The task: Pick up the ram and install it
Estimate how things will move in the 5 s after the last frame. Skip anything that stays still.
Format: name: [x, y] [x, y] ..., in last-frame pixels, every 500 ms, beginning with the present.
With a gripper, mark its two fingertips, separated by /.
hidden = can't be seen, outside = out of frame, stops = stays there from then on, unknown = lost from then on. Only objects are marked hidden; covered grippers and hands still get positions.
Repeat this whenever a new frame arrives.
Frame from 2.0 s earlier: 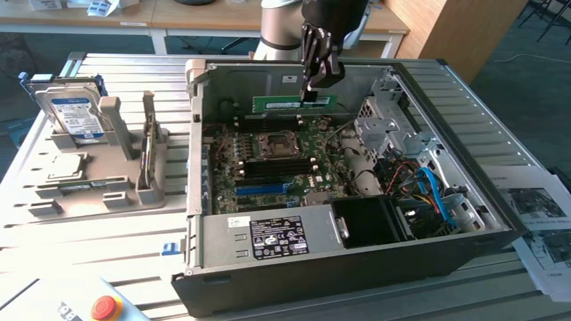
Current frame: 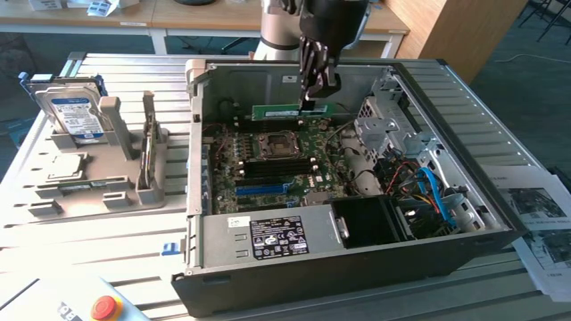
green RAM stick: [293, 112] [292, 116] [291, 120] [290, 124] [289, 128] [287, 132] [285, 136] [284, 139] [283, 143] [282, 146] [282, 148]
gripper: [305, 107]/[305, 107] [304, 111]/[304, 112] [303, 115]/[303, 116] [301, 119]/[301, 120] [300, 123]/[300, 124] [298, 127]/[299, 128] [297, 131]/[297, 132] [295, 135]/[296, 136] [294, 139]/[294, 139] [293, 142]/[293, 143] [292, 144]/[292, 145]

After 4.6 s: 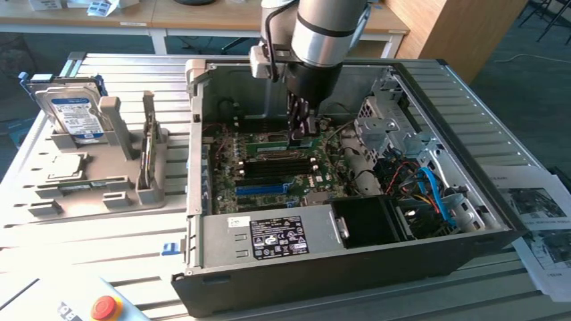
green RAM stick: [282, 147] [282, 148] [281, 150] [281, 151] [280, 152] [280, 153] [280, 154] [280, 156] stops
gripper: [293, 143]/[293, 144] [292, 144]/[292, 145] [293, 144]/[293, 145] [293, 145]/[293, 146] [292, 148]/[292, 149] [292, 148]/[292, 149] [292, 149]/[292, 150] [292, 151]/[292, 151] [291, 153]/[291, 153] stops

